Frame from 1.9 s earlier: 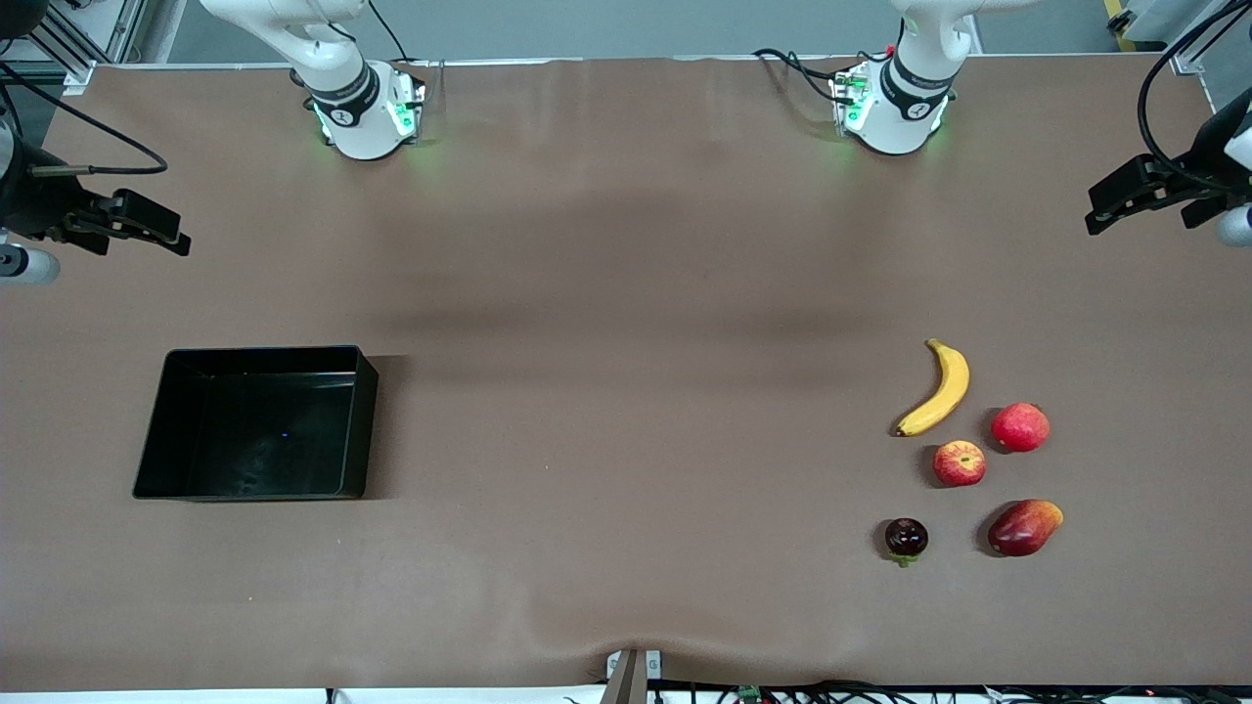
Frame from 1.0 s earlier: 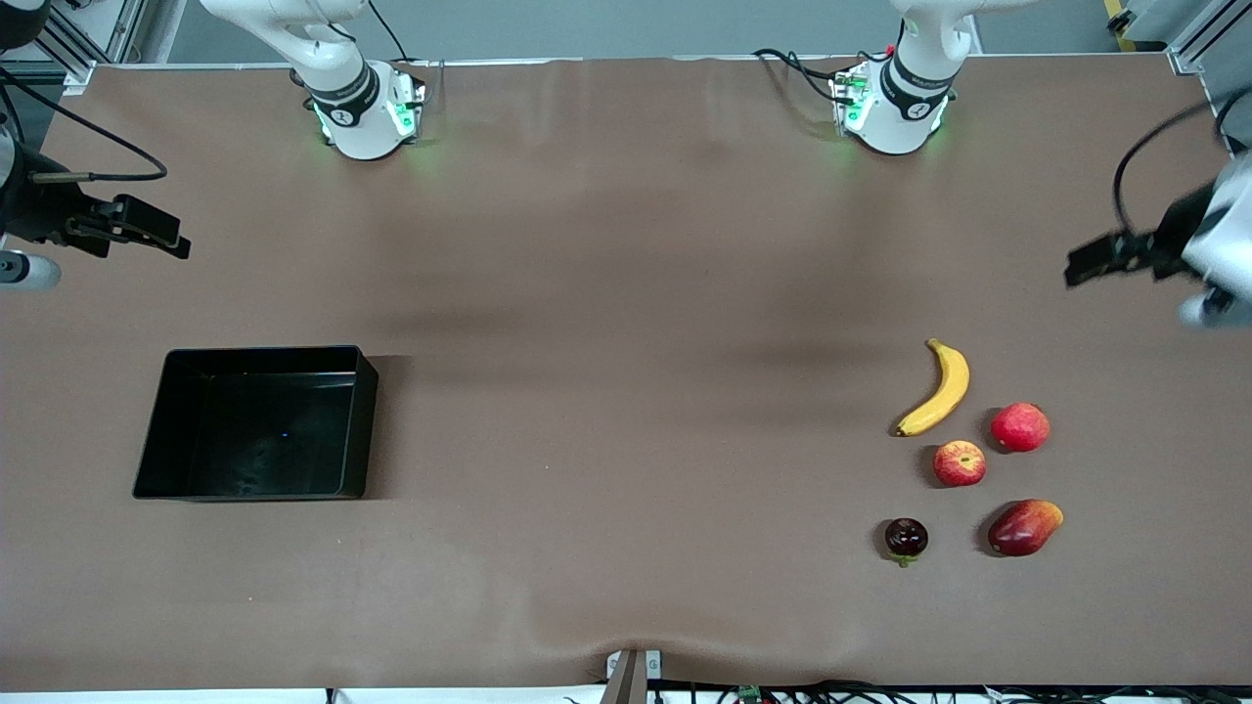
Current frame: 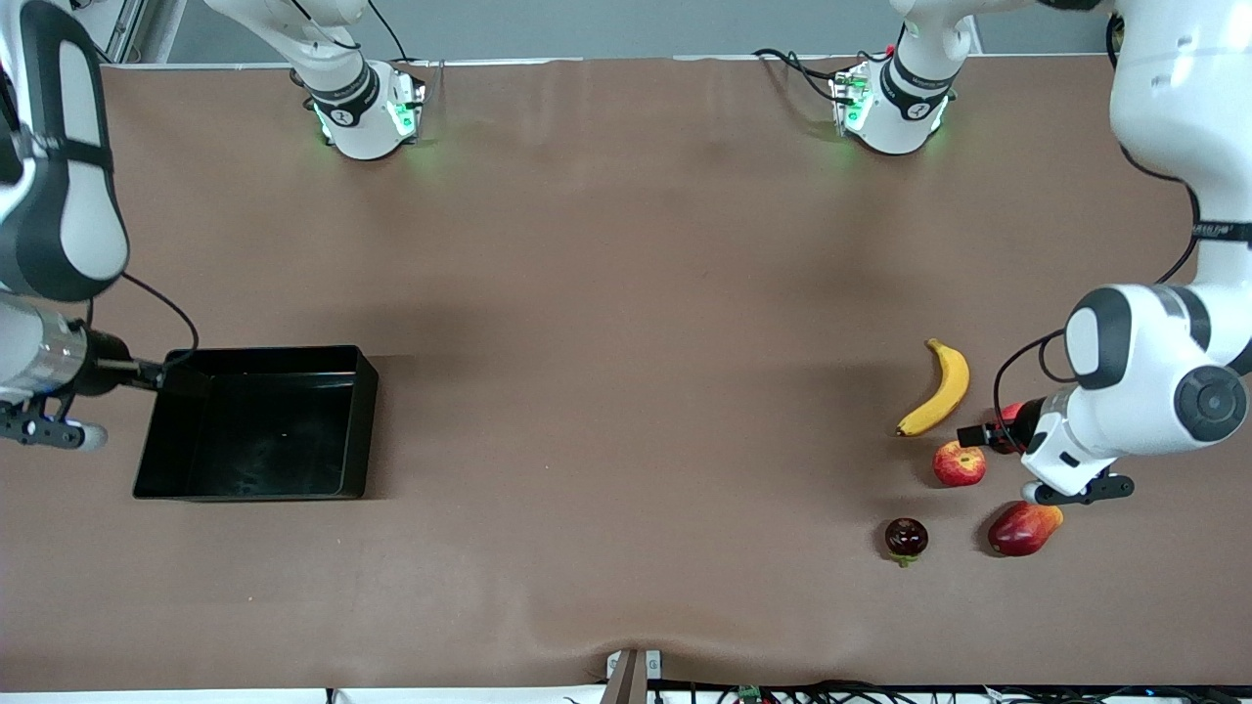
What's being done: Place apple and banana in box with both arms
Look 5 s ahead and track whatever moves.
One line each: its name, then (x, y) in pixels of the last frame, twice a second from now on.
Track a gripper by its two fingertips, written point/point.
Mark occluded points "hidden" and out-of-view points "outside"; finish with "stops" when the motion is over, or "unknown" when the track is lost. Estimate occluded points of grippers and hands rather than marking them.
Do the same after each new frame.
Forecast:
black box: (256, 424) (256, 424) (256, 424) (256, 426) (253, 432) (250, 438) (318, 441) (434, 429) (557, 398) (666, 360) (691, 355)
red-yellow apple: (959, 463) (959, 463) (959, 463) (959, 463) (959, 463) (959, 463) (960, 462) (966, 454) (958, 437) (906, 415) (861, 403)
robot's left gripper: (963, 439)/(1019, 432) (970, 446)/(1021, 437) (956, 455)/(1008, 447) (950, 467)/(1002, 460) (938, 473)/(989, 467) (935, 474)/(986, 468) (943, 472)/(983, 467) (952, 467)/(994, 462) (940, 444)/(985, 442) (887, 426)/(931, 420) (843, 415)/(887, 406)
robot's right gripper: (146, 378)/(205, 389) (139, 429)/(197, 439) (110, 433)/(169, 437) (142, 426)/(192, 428) (173, 429)/(181, 429) (154, 437)/(156, 437) (223, 456)/(224, 456) (321, 430)/(322, 430) (464, 391)/(465, 392) (574, 357)/(575, 357) (592, 355)/(594, 355)

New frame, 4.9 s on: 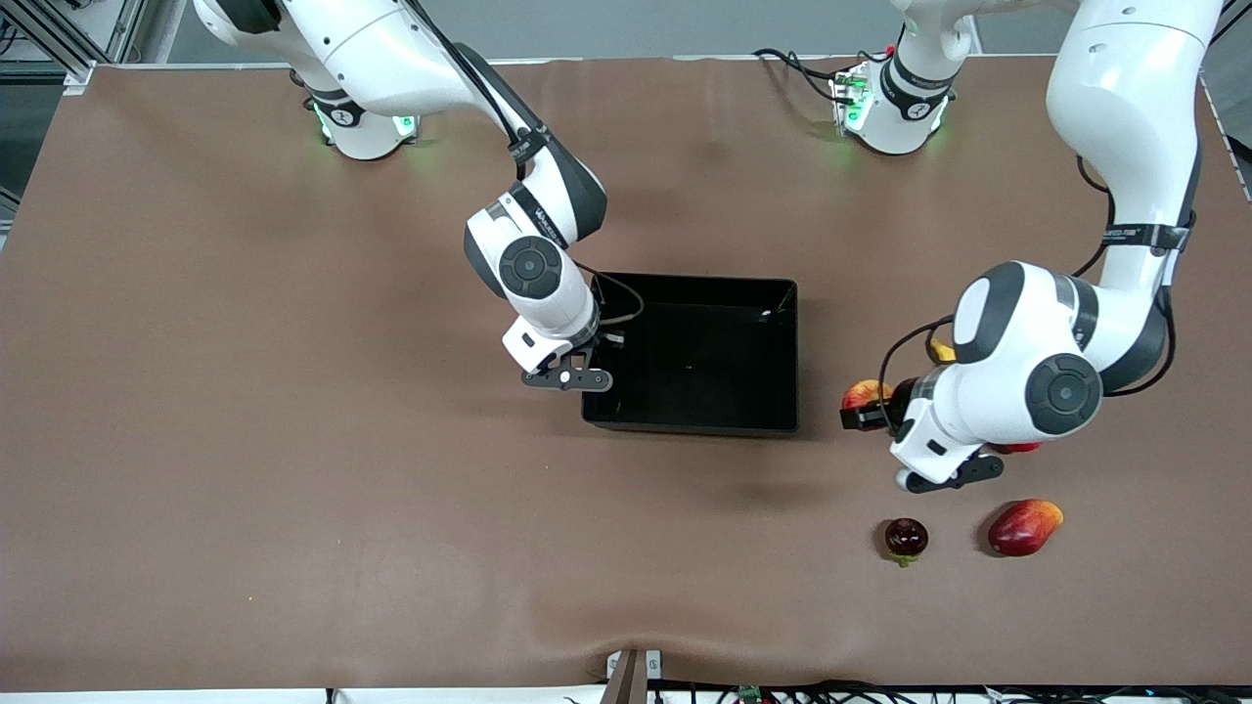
red-yellow apple: (867, 405) (846, 397) (800, 380) (763, 361) (734, 345) stops
robot's left gripper: (850, 417)/(894, 408) (828, 411)/(872, 400) (784, 396)/(828, 383) (740, 370)/(781, 354) (714, 359)/(751, 342) (720, 352)/(756, 336) (710, 369)/(756, 348) (775, 389)/(828, 362) (932, 410)/(991, 397) (929, 394)/(982, 402) (924, 384)/(968, 400)
robot's right gripper: (593, 354)/(595, 354) (583, 357)/(603, 358) (529, 359)/(585, 364) (377, 373)/(438, 376) (236, 369)/(299, 367) (152, 333)/(219, 328) (108, 287)/(181, 284) (104, 244)/(179, 241) stops

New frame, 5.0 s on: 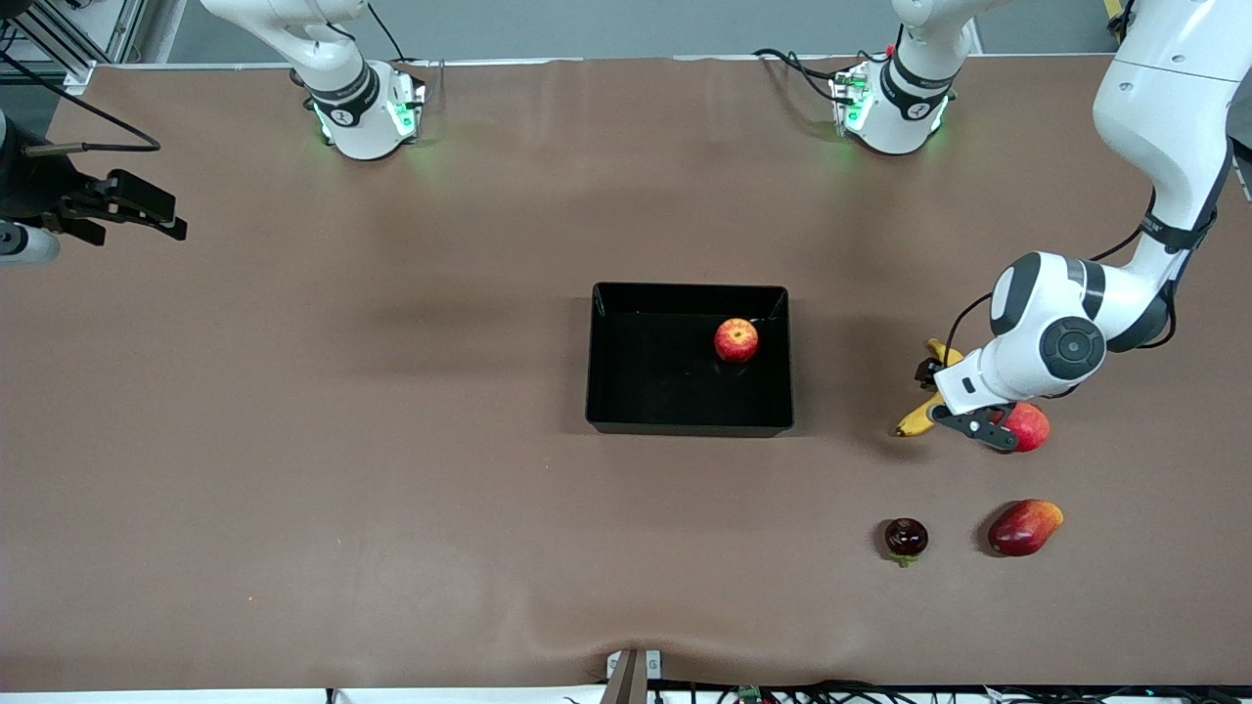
yellow banana: (943, 389) (937, 389) (927, 386) (857, 360) (773, 329) (716, 319) (688, 331) (669, 342) (660, 349) (655, 356) (653, 360)
robot's left gripper: (926, 384)/(967, 400) (933, 387)/(953, 396) (923, 388)/(944, 399) (902, 342)/(927, 352) (788, 316)/(814, 320) (709, 314)/(733, 312) (679, 323)/(701, 318) (666, 336)/(687, 331) (650, 337)/(670, 332) (651, 351)/(675, 345) (651, 373)/(702, 360)

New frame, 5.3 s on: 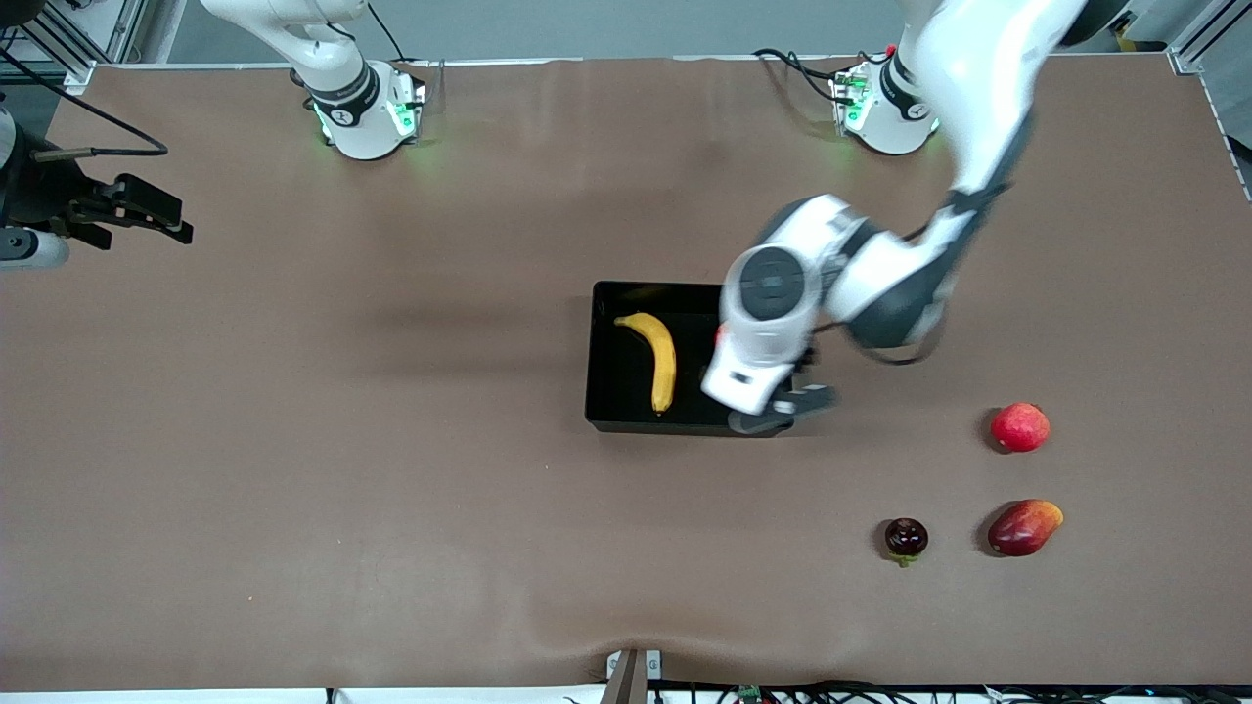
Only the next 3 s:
robot's left gripper: (730, 388)/(787, 370) (905, 387)/(975, 363) (1040, 347)/(1124, 326) (1116, 296)/(1206, 282) (1071, 282)/(1154, 272) (1054, 236)/(1136, 228) (1058, 227)/(1139, 219)

